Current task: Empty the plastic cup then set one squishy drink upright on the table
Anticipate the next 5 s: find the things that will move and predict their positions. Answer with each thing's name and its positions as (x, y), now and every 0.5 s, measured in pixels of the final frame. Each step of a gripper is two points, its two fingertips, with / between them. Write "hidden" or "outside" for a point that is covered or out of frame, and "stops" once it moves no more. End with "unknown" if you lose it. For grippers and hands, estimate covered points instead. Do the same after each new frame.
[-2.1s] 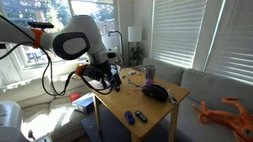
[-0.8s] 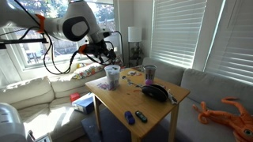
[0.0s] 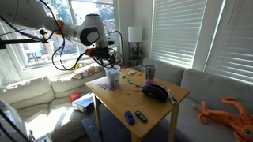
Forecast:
clear plastic cup: (113, 76) (113, 76) (114, 75) (114, 74) (114, 72) (113, 71) hidden hidden hidden hidden hidden
squishy drink pouch: (113, 78) (113, 78) (114, 77) (114, 76) (113, 74) (112, 73) hidden hidden hidden hidden hidden
squishy drink pouch: (115, 77) (115, 76) (116, 76) (116, 75) (115, 73) (114, 72) hidden hidden hidden hidden hidden
gripper: (113, 67)/(103, 65) (111, 69)/(103, 67) (109, 70)/(106, 69) (110, 68)/(109, 67) (110, 64)/(109, 63) (110, 65)/(109, 64) (111, 61)/(111, 60) (112, 59)/(111, 58) (112, 53)/(112, 52) (113, 49)/(113, 48) (113, 48)/(113, 48)

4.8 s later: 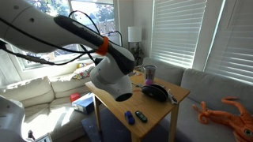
clear plastic cup: hidden hidden hidden hidden (108, 50) (109, 57) (110, 64) (111, 71) (113, 68) (111, 72) (111, 72)
gripper: (113, 49)/(113, 48) (113, 48)/(113, 47) (108, 45)/(108, 44) (98, 40)/(98, 39) (96, 50)/(96, 49) (98, 61)/(97, 61) (98, 67)/(98, 66) (105, 65)/(105, 65) (107, 63)/(107, 63) (106, 65)/(104, 65) (112, 56)/(104, 55)

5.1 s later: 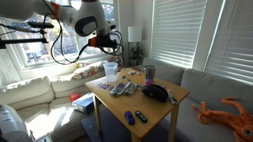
gripper: (114, 52)/(104, 52) (119, 51)/(107, 50) (125, 63)/(112, 62) (122, 79)/(108, 78) (120, 92)/(106, 89) (120, 95)/(105, 93) (122, 96)/(110, 95) (122, 95)/(110, 95) (118, 95)/(113, 95) (116, 94)/(114, 94) (117, 94)/(115, 94)

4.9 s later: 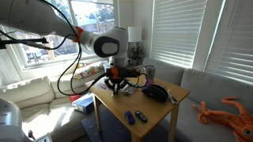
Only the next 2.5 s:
squishy drink pouch: (116, 89) (120, 91) (123, 94) (125, 97) stops
gripper: (117, 94)/(115, 94) (123, 86)/(120, 87) (125, 83)/(123, 84) (128, 83)/(124, 84) (133, 75)/(121, 79) (133, 63)/(118, 67)

